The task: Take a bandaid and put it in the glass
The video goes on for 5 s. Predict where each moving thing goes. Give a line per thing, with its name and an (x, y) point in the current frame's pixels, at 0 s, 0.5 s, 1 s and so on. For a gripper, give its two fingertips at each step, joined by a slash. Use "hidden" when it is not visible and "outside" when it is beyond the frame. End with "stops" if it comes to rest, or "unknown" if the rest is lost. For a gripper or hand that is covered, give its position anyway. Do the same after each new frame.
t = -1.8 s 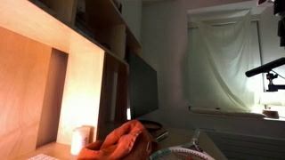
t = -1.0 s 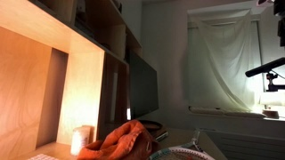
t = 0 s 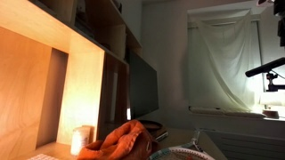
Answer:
gripper: (282, 47)/outside (282, 47)/outside (282, 47)/outside (281, 47)/outside (266, 36)/(275, 31) (245, 23)/(257, 15) (229, 29)/(246, 20) (224, 46)/(241, 41) stops

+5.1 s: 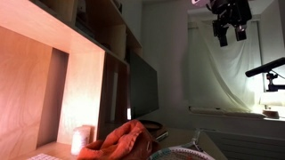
gripper: (222, 46)/(239, 41) (199, 42)/(215, 37) (191, 46)/(214, 37) (185, 52)/(209, 44) (169, 55)/(189, 52) (165, 62)/(186, 61) (165, 63)/(186, 62) (137, 52)/(153, 57) (110, 47)/(127, 55) (117, 69)/(144, 73) (121, 85)/(150, 90)

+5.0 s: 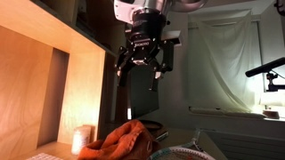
gripper: (121, 85)/(150, 90) (121, 96)/(152, 102) (122, 101)/(155, 107) (123, 106)/(157, 112) (129, 137)/(169, 147) outside outside outside outside outside outside

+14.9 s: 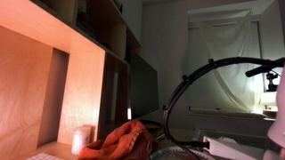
white and orange wrapped bandaid: hidden hidden hidden hidden hidden hidden hidden (215, 139) (212, 137) (209, 136) (175, 118)
gripper: outside outside outside outside outside outside (216, 136)/(219, 138) (206, 127)/(209, 130) (206, 128)/(210, 131) (203, 127)/(206, 129) (168, 104)/(172, 107)

